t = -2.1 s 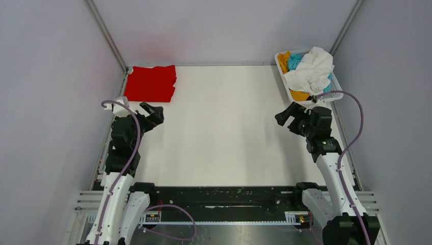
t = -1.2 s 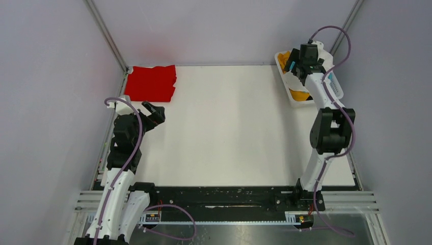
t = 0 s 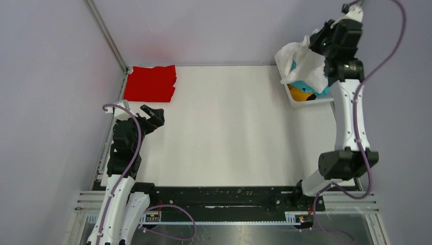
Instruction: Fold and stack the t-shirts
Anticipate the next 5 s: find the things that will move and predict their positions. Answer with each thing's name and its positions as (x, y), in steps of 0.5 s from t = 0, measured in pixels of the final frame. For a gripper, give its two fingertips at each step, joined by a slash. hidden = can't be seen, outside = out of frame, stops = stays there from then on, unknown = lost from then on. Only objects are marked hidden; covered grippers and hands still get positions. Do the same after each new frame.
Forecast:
white t-shirt: (303, 64) (245, 88) (211, 131) (223, 133) (224, 133) (229, 133) (232, 131) (233, 121) (224, 128) (222, 140) (218, 137)
robot's left gripper: (145, 117)/(162, 109) (144, 119)/(161, 110) (144, 122)/(160, 112) (171, 137)/(186, 128) (199, 145)/(213, 142) (213, 139)/(214, 139) (208, 131)/(208, 131) (192, 109)/(192, 109) (155, 110)/(155, 111) (139, 115)/(139, 116) (162, 93)/(163, 93)
robot's right gripper: (311, 37)/(311, 37) (247, 30)/(247, 30) (250, 110)/(262, 107) (254, 122)/(273, 120) (255, 135)/(274, 136) (252, 141)/(270, 144) (262, 137)/(265, 138) (282, 107)/(282, 107) (304, 102)/(304, 102) (312, 112)/(312, 112) (274, 89)/(274, 89)

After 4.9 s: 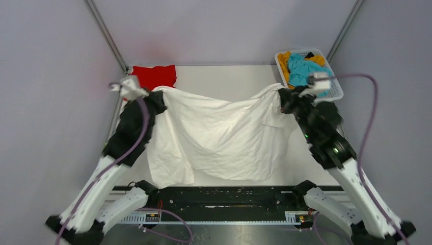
white t-shirt: (219, 136) (215, 135) (213, 133) (215, 130) (223, 117) stops
robot's left gripper: (160, 92)/(161, 91) (161, 113)/(176, 104) (166, 129)/(182, 120) (184, 138)/(198, 130) (189, 122)/(204, 115) (178, 153)/(196, 147) (175, 162)/(188, 159) (187, 153)/(187, 153) (183, 154)/(183, 154) (181, 153)/(182, 153) (180, 152)/(181, 152)
robot's right gripper: (279, 88)/(279, 88) (253, 94)/(272, 94) (257, 111)/(275, 115) (248, 133)/(265, 138) (253, 110)/(268, 117) (264, 115)/(280, 123) (266, 118)/(282, 126) (269, 123)/(285, 132) (275, 143)/(292, 150) (275, 146)/(286, 150) (275, 146)/(277, 147)

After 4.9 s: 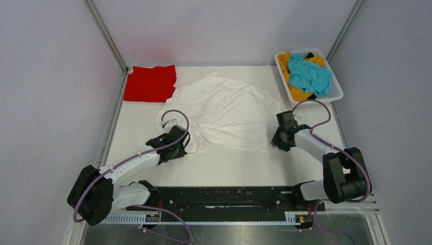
white t-shirt: (221, 115) (224, 114) (219, 123) (196, 139) (222, 149) (219, 147) (221, 142) (224, 140) (224, 140) (224, 140) (222, 144)
robot's left gripper: (180, 152)/(181, 152) (176, 131)/(177, 131) (142, 91)/(143, 91) (62, 73)/(63, 73) (131, 49)/(132, 49) (170, 74)/(171, 74) (183, 72)/(184, 72) (183, 69)/(189, 67) (178, 85)/(194, 79) (186, 128)/(202, 121) (180, 140)/(197, 132)
robot's right gripper: (273, 145)/(279, 147) (278, 135)/(278, 135) (303, 103)/(303, 103) (343, 111)/(343, 111) (327, 103)/(327, 103) (287, 110)/(287, 110) (280, 100)/(280, 100) (280, 89)/(283, 91) (270, 89)/(287, 97) (251, 114)/(268, 119) (247, 133)/(264, 138)

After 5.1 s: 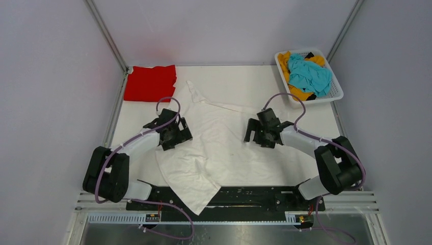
robot's left gripper: (174, 146)/(191, 139) (172, 138)/(189, 130) (192, 106)/(207, 98) (193, 98)/(208, 90) (196, 100)/(209, 92) (205, 95)/(215, 88) (214, 84)/(223, 75) (213, 83)/(225, 75) (194, 121)/(208, 112) (177, 128)/(192, 118) (176, 128)/(191, 119)
robot's right gripper: (244, 141)/(261, 145) (248, 139)/(266, 142) (257, 131)/(275, 135) (259, 130)/(277, 134) (258, 131)/(276, 135) (258, 131)/(276, 136) (259, 131)/(277, 135) (261, 131)/(279, 135) (259, 124)/(277, 129) (260, 123)/(277, 130) (259, 109)/(273, 118)

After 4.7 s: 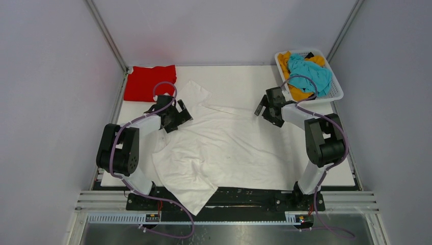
white t-shirt: (218, 146) (218, 146) (218, 145) (221, 141) (221, 141) (221, 141) (221, 138) (221, 137) (221, 137) (221, 129) (222, 122)
robot's left gripper: (177, 128)/(191, 119) (176, 128)/(191, 120) (175, 127)/(190, 118) (175, 126)/(190, 118) (175, 124)/(190, 117) (175, 125)/(191, 117) (175, 125)/(191, 117) (174, 122)/(189, 114) (178, 122)/(193, 113) (191, 104)/(204, 95) (199, 87)/(211, 78)
robot's right gripper: (258, 115)/(274, 123) (258, 108)/(272, 119) (258, 103)/(268, 116) (251, 69)/(259, 81) (252, 76)/(263, 87) (257, 92)/(268, 103) (254, 73)/(264, 85) (267, 74)/(279, 86) (244, 106)/(259, 113) (249, 114)/(264, 122) (251, 106)/(265, 115)

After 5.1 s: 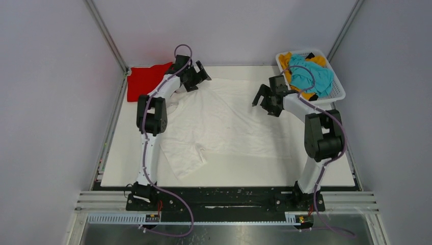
white t-shirt: (222, 122) (222, 120) (222, 120) (222, 120) (222, 120) (223, 122) (224, 124) (226, 125) (228, 119) (227, 113) (226, 111)
robot's left gripper: (198, 87)/(211, 78) (187, 118)/(204, 113) (174, 171)/(189, 168) (179, 176)/(182, 176) (183, 172)/(184, 172) (184, 171)/(185, 171) (183, 182)/(184, 181) (195, 170)/(195, 170) (190, 129)/(191, 129) (188, 109)/(189, 109) (188, 104)/(188, 104)
robot's right gripper: (254, 105)/(269, 113) (269, 118)/(284, 128) (275, 117)/(291, 127) (277, 122)/(292, 133) (282, 148)/(296, 160) (282, 151)/(284, 152) (292, 160)/(292, 160) (291, 157)/(291, 157) (288, 138)/(288, 138) (290, 123)/(290, 123) (289, 120)/(290, 121)

